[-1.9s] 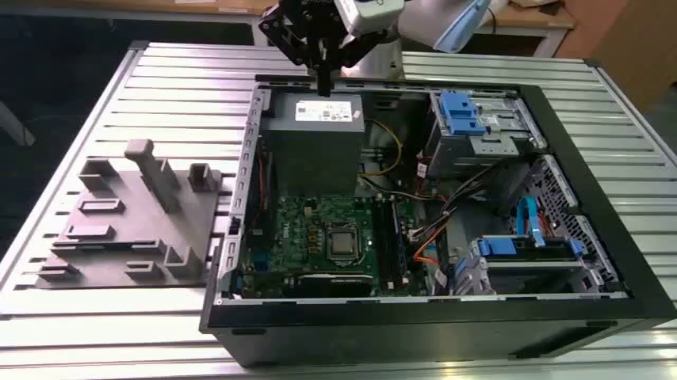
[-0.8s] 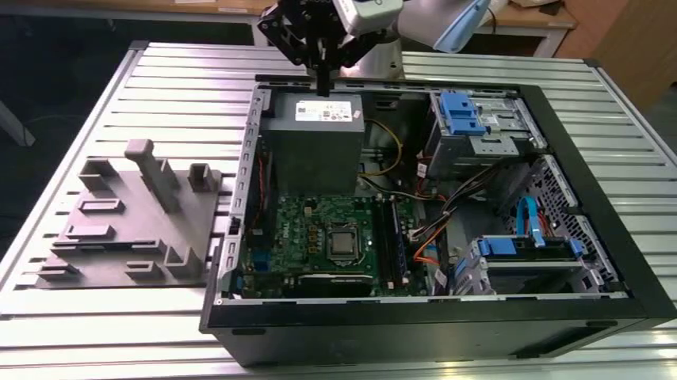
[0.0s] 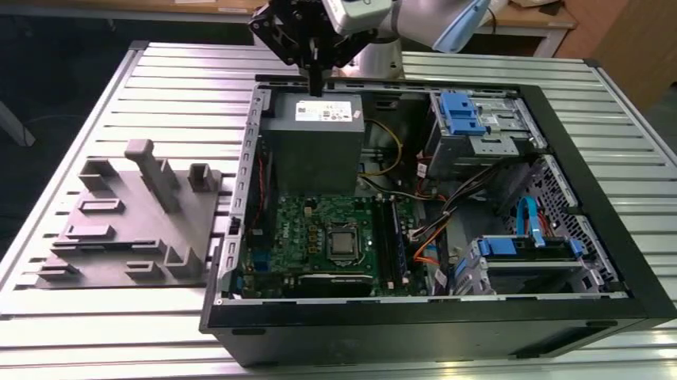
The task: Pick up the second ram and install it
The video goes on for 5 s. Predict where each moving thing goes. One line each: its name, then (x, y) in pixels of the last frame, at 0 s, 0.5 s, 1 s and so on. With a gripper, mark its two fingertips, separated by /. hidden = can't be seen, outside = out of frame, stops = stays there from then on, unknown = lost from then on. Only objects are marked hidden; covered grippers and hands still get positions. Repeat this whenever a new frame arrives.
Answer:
gripper: (319, 92)/(319, 92) (312, 92)/(312, 92) (305, 92)/(305, 92) (299, 92)/(299, 92) (292, 92)/(292, 92) (285, 92)/(285, 92) (278, 92)/(278, 92) (269, 92)/(269, 92) (260, 92)/(260, 92) (252, 92)/(252, 92) (244, 92)/(244, 92)

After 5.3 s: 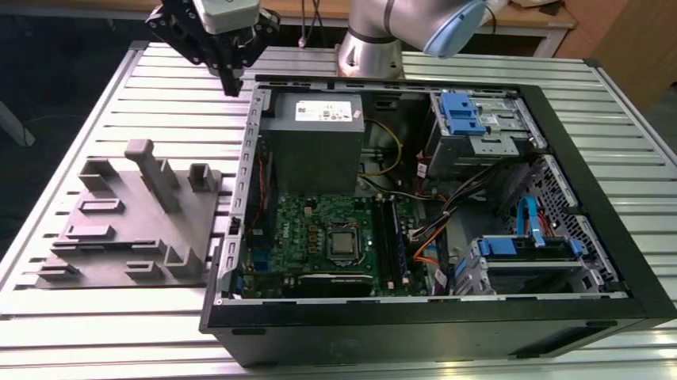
gripper: (239, 92)/(239, 92) (228, 92)/(228, 92) (217, 92)/(217, 92) (205, 92)/(205, 92) (194, 92)/(194, 92) (182, 92)/(182, 92) (169, 93)/(169, 93) (157, 93)/(157, 93) (146, 93)/(146, 93) (139, 94)/(139, 94) (135, 97)/(135, 97)

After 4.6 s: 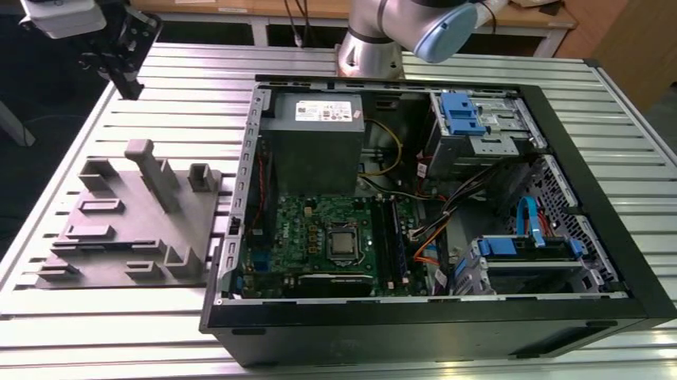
gripper: (138, 95)/(138, 95) (135, 98)/(135, 98) (131, 103)/(131, 103) (127, 108)/(127, 108) (122, 113)/(122, 113) (116, 118)/(116, 118) (109, 123)/(109, 123) (103, 129)/(103, 129) (98, 134)/(98, 134) (92, 140)/(92, 140) (86, 146)/(86, 146)

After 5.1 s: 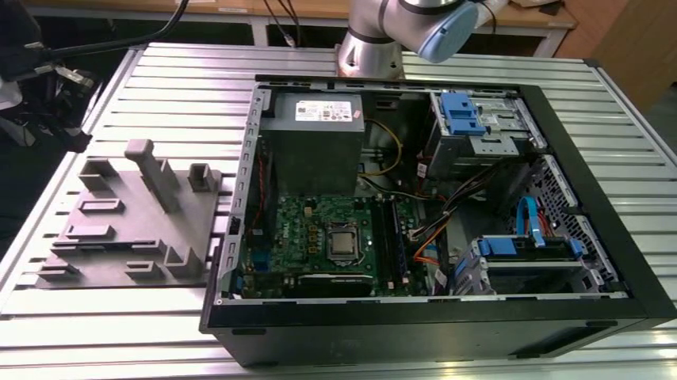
gripper: (85, 147)/(85, 147) (81, 153)/(81, 153) (78, 160)/(78, 160) (75, 167)/(75, 167) (74, 174)/(74, 174) (74, 180)/(74, 180) (76, 185)/(76, 185) (78, 189)/(78, 189) (79, 194)/(79, 194) stops

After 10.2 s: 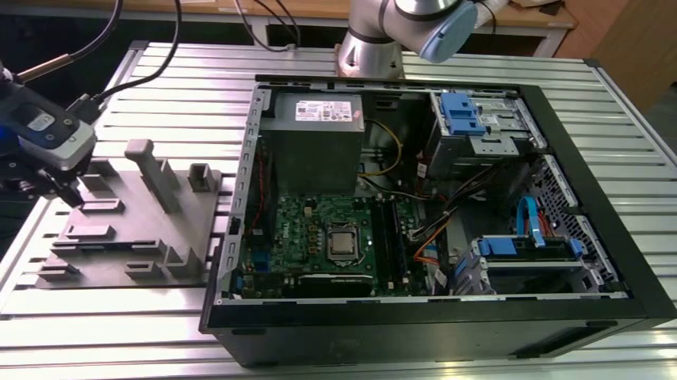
gripper: (80, 201)/(80, 201) (81, 203)/(81, 203) (82, 205)/(82, 205) (83, 208)/(83, 208) (84, 210)/(84, 210) (85, 212)/(85, 212) (87, 214)/(87, 214) (88, 217)/(88, 217) (90, 219)/(90, 219) (91, 222)/(91, 222) (91, 226)/(91, 226)

